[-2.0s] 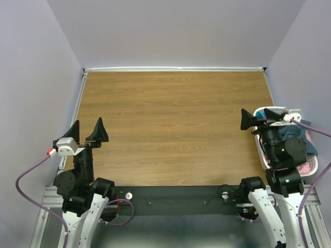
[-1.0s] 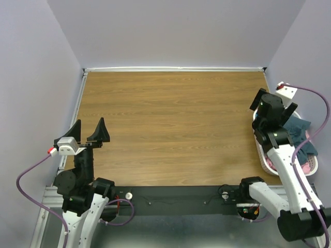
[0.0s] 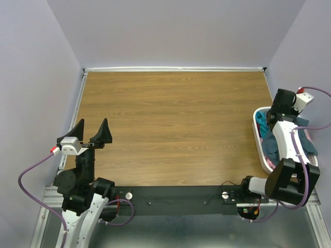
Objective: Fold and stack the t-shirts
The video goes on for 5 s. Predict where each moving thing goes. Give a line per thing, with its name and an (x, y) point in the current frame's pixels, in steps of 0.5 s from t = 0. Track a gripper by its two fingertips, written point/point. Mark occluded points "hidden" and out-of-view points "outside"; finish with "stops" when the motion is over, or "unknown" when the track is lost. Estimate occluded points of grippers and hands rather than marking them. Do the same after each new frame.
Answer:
slate blue t-shirt: (291, 138) (265, 113) (181, 104) (169, 124) (169, 124) (169, 124) (168, 118) (171, 82) (173, 75) (170, 95) (173, 110)
robot's left gripper: (84, 118)/(105, 118) (84, 118)/(105, 118) (90, 116)/(111, 117) (122, 114)/(137, 114) (138, 126)/(152, 125) (143, 128)/(155, 125) (148, 120)/(148, 120) (127, 50)/(127, 50) (110, 73)/(110, 73) (97, 77)/(97, 77) (118, 68)/(130, 66)
robot's right gripper: (288, 120)/(288, 120) (275, 87)/(275, 87) (189, 90)/(196, 90) (190, 119)/(198, 118) (190, 128)/(198, 127) (192, 126)/(199, 126) (193, 127)/(193, 127) (223, 71)/(223, 71) (222, 95)/(222, 95) (227, 89)/(227, 89) (231, 99)/(233, 99)

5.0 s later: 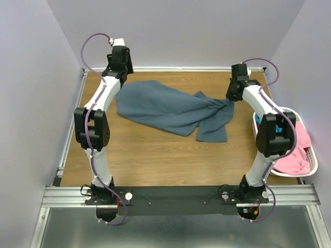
slate blue t-shirt: (173, 110) (179, 109) (179, 107) (179, 107) (178, 112) (172, 128) (177, 121) (177, 121) (177, 121) (176, 121) (172, 125)
robot's left gripper: (117, 68)/(127, 67) (115, 93)/(129, 89) (107, 117)/(121, 113) (107, 118)/(121, 114) (107, 118)/(121, 114) (107, 118)/(121, 114) (129, 121)/(142, 119) (154, 113)/(167, 114) (157, 109)/(170, 111) (164, 112)/(164, 112) (133, 102)/(133, 102)
robot's right gripper: (230, 98)/(231, 98) (198, 103)/(208, 101) (166, 130)/(170, 125) (160, 127)/(164, 121) (162, 126)/(162, 126) (155, 96)/(155, 96) (189, 100)/(196, 100) (185, 127)/(194, 125) (193, 145)/(202, 144) (194, 145)/(203, 143) (202, 141)/(212, 140)

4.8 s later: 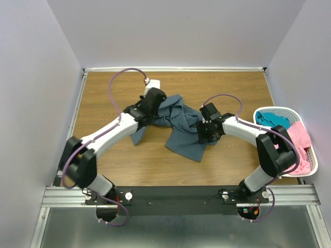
slate blue t-shirt: (176, 126) (167, 123) (149, 115) (148, 115) (152, 118) (155, 120) (158, 121) (158, 121) (159, 121) (161, 122) (163, 123)
robot's left gripper: (150, 109)/(150, 109) (114, 96)/(114, 96) (96, 75)/(103, 73) (109, 102)/(118, 100) (111, 114)/(120, 110) (116, 118)/(124, 113) (124, 119)/(131, 114) (127, 115)/(134, 111) (129, 114)/(133, 112) (126, 106)/(126, 106) (116, 103)/(116, 103)
robot's right gripper: (199, 142)/(209, 141) (203, 141)/(212, 140) (203, 140)/(212, 139) (170, 133)/(177, 130) (160, 137)/(163, 135) (184, 146)/(188, 144) (190, 147)/(193, 145) (190, 147)/(194, 145) (191, 147)/(194, 145) (193, 146)/(196, 144) (201, 137)/(206, 136)

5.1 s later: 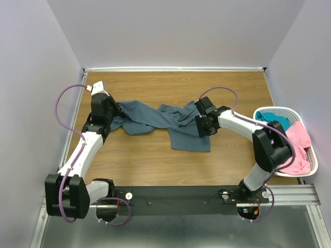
slate blue t-shirt: (162, 123) (162, 123) (162, 123) (157, 109) (151, 95) (157, 95) (166, 106) (175, 117) (172, 119) stops
robot's left gripper: (117, 104)/(117, 104) (117, 104)/(117, 104) (117, 104)/(117, 104) (117, 104)/(117, 104) (102, 57)/(102, 57) (75, 43)/(75, 43) (72, 71)/(72, 71) (104, 68)/(104, 68) (120, 86)/(120, 86) (118, 82)/(118, 82) (117, 84)/(117, 84)
robot's right gripper: (201, 136)/(208, 135) (205, 143)/(214, 143) (204, 148)/(212, 148) (206, 148)/(206, 148) (228, 80)/(228, 80) (271, 40)/(271, 40) outside (255, 39)/(255, 39) (222, 78)/(222, 78) (223, 73)/(223, 73) (222, 77)/(222, 77)

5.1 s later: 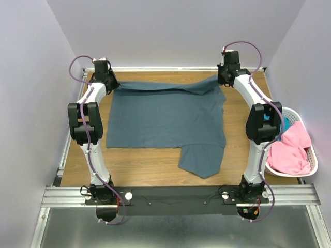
robot's left gripper: (117, 85)/(117, 85) (114, 85)/(114, 85) (114, 95)/(114, 95) (114, 101)/(114, 101) (112, 94)/(112, 94) (113, 106)/(113, 106) (104, 97)/(109, 95) (108, 95)/(110, 94) (112, 96)/(113, 95) stops
robot's right gripper: (221, 81)/(221, 81) (220, 89)/(220, 89) (218, 100)/(218, 100) (215, 107)/(215, 107) (215, 102)/(215, 102) (216, 115)/(216, 115) (214, 99)/(221, 101) (214, 90)/(219, 92) (212, 90)/(216, 92) (213, 89)/(214, 90) (220, 90)/(220, 90)

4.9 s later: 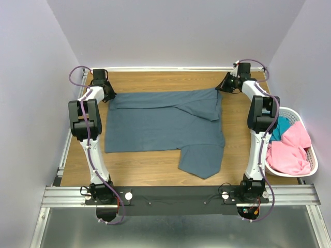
robot's left gripper: (113, 97)/(113, 97) (113, 97)/(117, 95) (106, 94)/(112, 90) (110, 107)/(115, 104) (113, 106)/(114, 106) (110, 103)/(110, 103) (110, 106)/(110, 106) (109, 112)/(110, 111) (105, 109)/(114, 106) (107, 112)/(117, 109) (107, 113)/(117, 110)
robot's right gripper: (216, 89)/(216, 89) (221, 90)/(222, 90) (212, 89)/(219, 90) (200, 103)/(207, 104) (200, 104)/(207, 104) (201, 103)/(208, 103) (200, 105)/(207, 104) (189, 115)/(195, 112) (191, 112)/(195, 110) (193, 112)/(194, 111) (194, 103)/(194, 103)

